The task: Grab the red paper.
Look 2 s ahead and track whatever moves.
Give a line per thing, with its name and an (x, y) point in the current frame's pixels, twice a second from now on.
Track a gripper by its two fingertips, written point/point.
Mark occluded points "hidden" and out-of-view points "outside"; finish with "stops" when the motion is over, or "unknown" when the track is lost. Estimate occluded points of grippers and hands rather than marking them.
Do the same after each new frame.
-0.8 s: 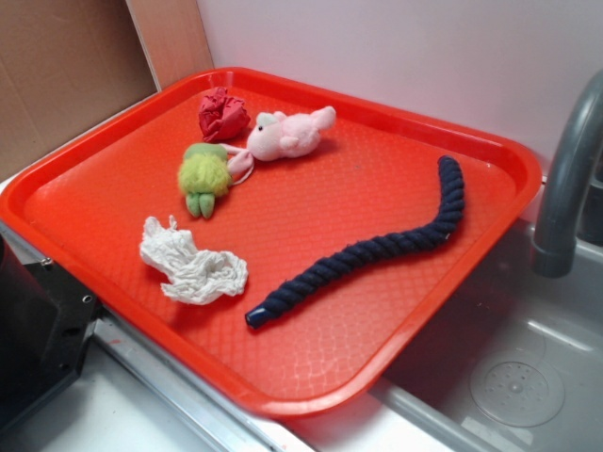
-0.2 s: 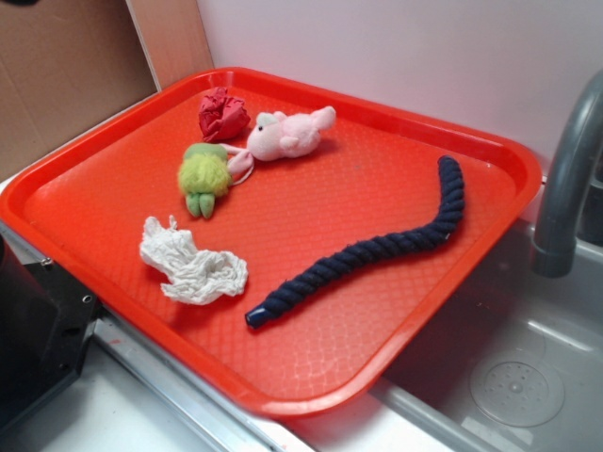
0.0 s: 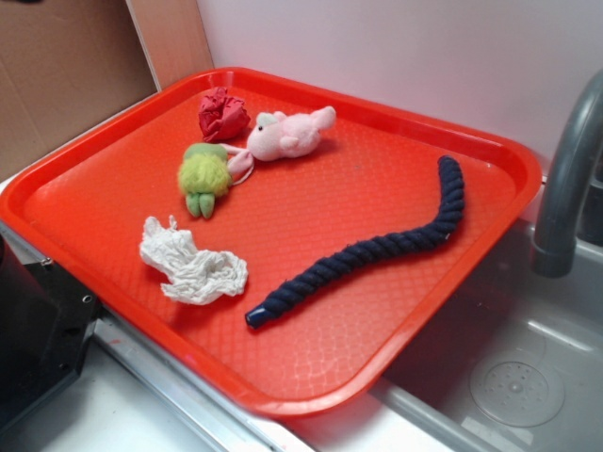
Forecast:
robot's right gripper: outside/(41, 0) (70, 50)/(112, 60) (150, 95)/(196, 109) (197, 126)/(237, 142) (223, 125)/(255, 140)

